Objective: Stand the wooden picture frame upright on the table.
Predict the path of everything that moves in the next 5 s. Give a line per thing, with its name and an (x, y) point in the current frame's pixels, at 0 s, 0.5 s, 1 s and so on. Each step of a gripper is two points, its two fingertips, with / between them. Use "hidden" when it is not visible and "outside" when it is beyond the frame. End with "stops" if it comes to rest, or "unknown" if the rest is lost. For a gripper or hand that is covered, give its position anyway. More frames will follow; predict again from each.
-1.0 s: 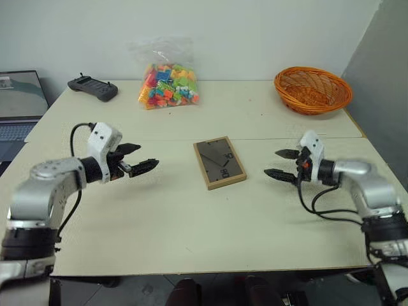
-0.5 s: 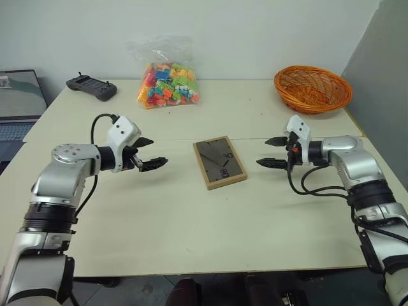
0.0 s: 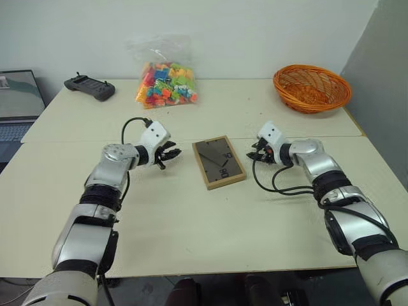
wooden picture frame: (220, 163) (218, 173) (217, 184) (221, 186) (216, 187) (214, 188) (209, 186) (212, 165) (215, 146) (216, 147) (216, 149)
left gripper: (176, 143)/(181, 150) (186, 167)/(189, 170) (193, 193)/(195, 192) (177, 197)/(179, 196) (186, 188)/(189, 187) (198, 203)/(204, 202) (208, 203)/(215, 202) (207, 188)/(212, 186) (211, 173)/(217, 170) (211, 174)/(217, 171) (210, 175)/(215, 173)
right gripper: (251, 146)/(246, 154) (241, 167)/(238, 170) (235, 187)/(233, 187) (260, 173)/(258, 173) (247, 173)/(245, 174) (237, 184)/(235, 184) (233, 183)/(231, 184) (240, 161)/(236, 166) (231, 129)/(221, 143) (222, 128)/(210, 147) (244, 126)/(235, 148)

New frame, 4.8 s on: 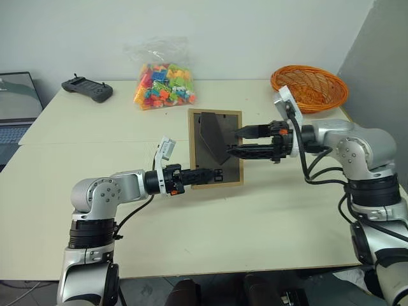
wooden picture frame: (216, 149) (215, 150) (212, 155) (211, 159) (213, 159) (211, 160) (216, 162) (220, 161) (218, 149) (215, 137) (215, 138)
left gripper: (211, 176)/(216, 174) (208, 174)/(213, 172) (205, 179)/(211, 178) (204, 184)/(210, 182) (205, 184)/(211, 182) (204, 185)/(209, 183) (208, 187)/(213, 185) (208, 186)/(215, 185) (192, 170)/(205, 177) (175, 155)/(195, 170) (168, 148)/(191, 165)
right gripper: (233, 133)/(226, 151) (260, 115)/(250, 144) (242, 119)/(236, 141) (223, 130)/(217, 148) (231, 138)/(226, 158) (261, 130)/(255, 157) (245, 133)/(245, 154) (229, 138)/(232, 152) (224, 143)/(225, 153) (220, 149)/(218, 153) (218, 154)/(214, 157)

